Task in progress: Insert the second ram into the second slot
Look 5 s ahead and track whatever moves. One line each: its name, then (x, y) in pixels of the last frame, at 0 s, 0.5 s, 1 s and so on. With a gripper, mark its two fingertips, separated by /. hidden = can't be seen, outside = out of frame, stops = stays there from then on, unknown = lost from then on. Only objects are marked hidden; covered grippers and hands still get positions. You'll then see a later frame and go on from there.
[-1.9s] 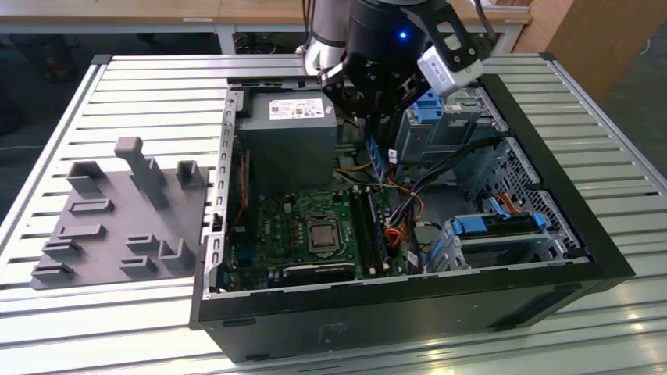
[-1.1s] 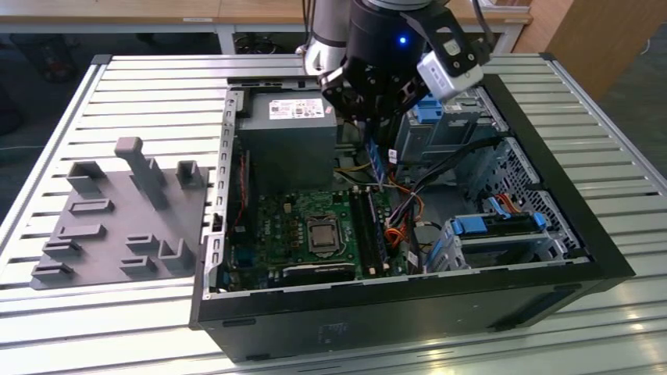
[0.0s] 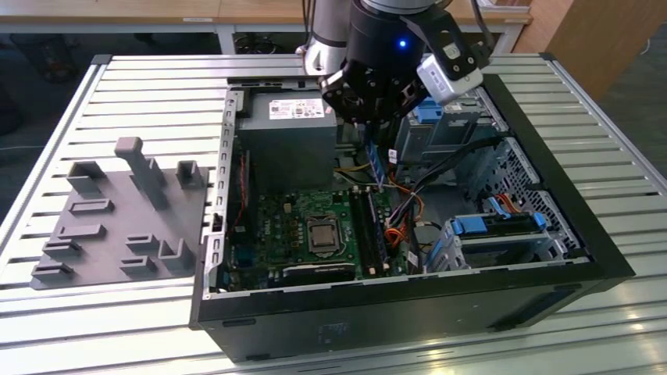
blue RAM stick: (375, 162) (375, 164) (375, 166) (375, 169) (375, 171) (374, 174) (374, 177) (374, 178) stops
gripper: (371, 141)/(368, 141) (371, 142)/(368, 142) (371, 142)/(368, 142) (370, 149)/(368, 149) (370, 150)/(367, 150) (370, 153)/(367, 153) (370, 154)/(367, 154) stops

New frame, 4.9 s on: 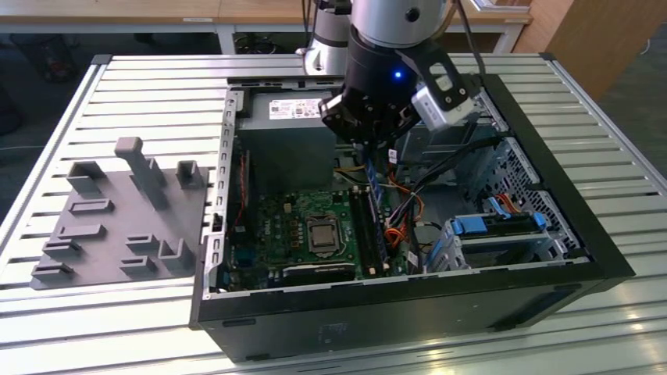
blue RAM stick: (373, 182) (373, 183) (373, 185) (373, 186) (373, 188) (373, 189) (373, 190) (373, 192) stops
gripper: (369, 159)/(366, 159) (369, 160)/(366, 160) (369, 161)/(366, 162) (369, 163)/(366, 163) (369, 164)/(366, 164) (369, 165)/(366, 166) (368, 166)/(366, 167) (368, 168)/(365, 169) stops

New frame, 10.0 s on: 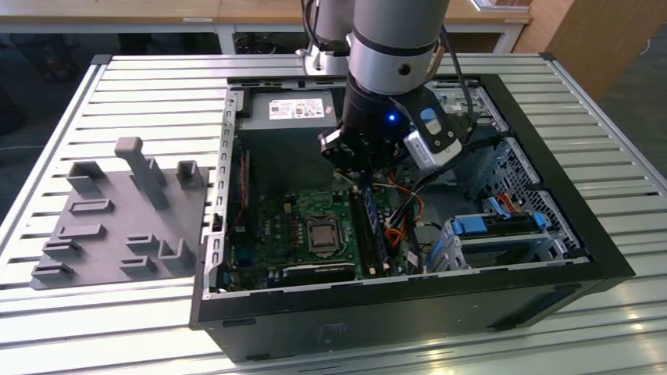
blue RAM stick: (371, 207) (371, 209) (371, 211) (371, 211) (371, 213) (371, 214) (371, 216) (370, 218) (370, 219) stops
gripper: (366, 184)/(363, 184) (365, 187)/(362, 187) (365, 187)/(362, 188) (365, 188)/(362, 188) (365, 190)/(363, 190) (365, 192)/(363, 192) (365, 194)/(362, 194) (365, 196)/(362, 196) (365, 198)/(362, 198) stops

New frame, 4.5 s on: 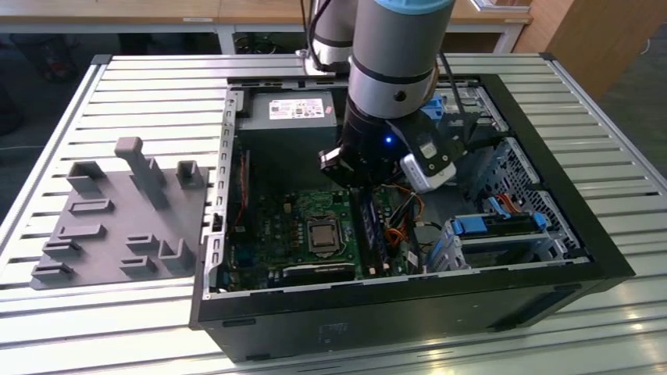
blue RAM stick: (370, 221) (369, 224) (368, 225) (370, 227) (371, 229) (370, 232) stops
gripper: (365, 199)/(362, 200) (364, 202)/(361, 202) (364, 204)/(362, 204) (366, 206)/(364, 206) (366, 209)/(363, 209) (365, 212)/(363, 212) stops

